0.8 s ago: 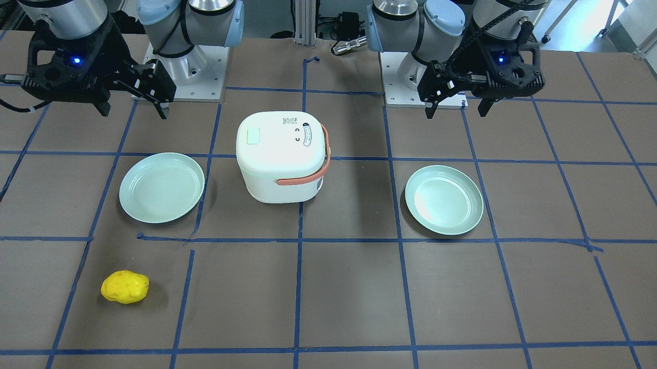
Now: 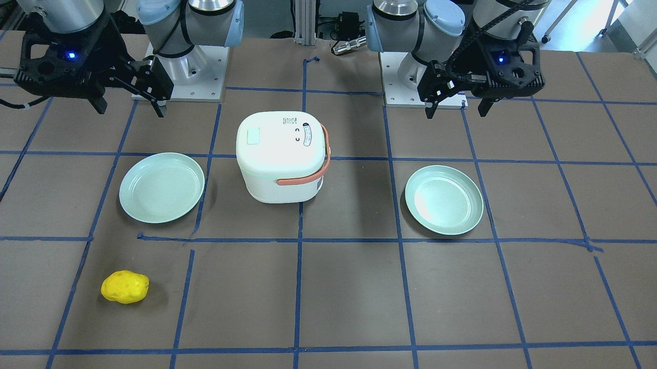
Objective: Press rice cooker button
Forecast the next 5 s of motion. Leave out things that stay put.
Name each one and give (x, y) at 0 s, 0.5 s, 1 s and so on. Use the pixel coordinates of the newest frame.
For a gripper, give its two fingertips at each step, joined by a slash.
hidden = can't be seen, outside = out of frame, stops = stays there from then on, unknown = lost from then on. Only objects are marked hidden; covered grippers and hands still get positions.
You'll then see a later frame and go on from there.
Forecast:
robot's right gripper: (161, 114)/(106, 110) (163, 114)/(109, 111) (162, 112)/(107, 108) (163, 112)/(109, 109) (166, 113)/(118, 111) (189, 112)/(181, 112) (217, 107)/(217, 107) (238, 116)/(238, 116) (243, 125)/(243, 125) (246, 131)/(246, 131) (247, 133)/(247, 133)

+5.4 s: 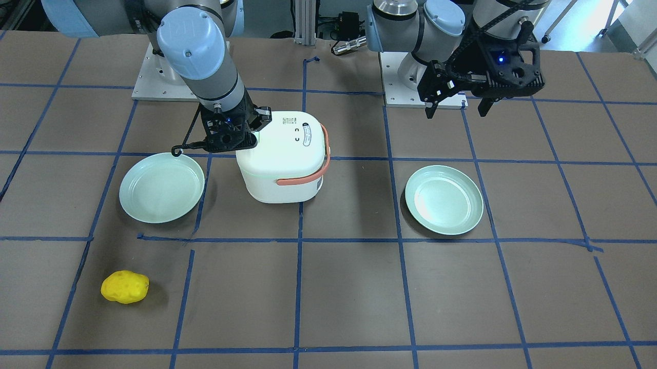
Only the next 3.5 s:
robot's right gripper: (248, 137)/(248, 137) (248, 139)/(248, 139) (250, 123)/(250, 123) (236, 104)/(222, 106) (225, 100)/(172, 101) (186, 114)/(131, 111) (162, 123)/(106, 118) (159, 124)/(103, 118)

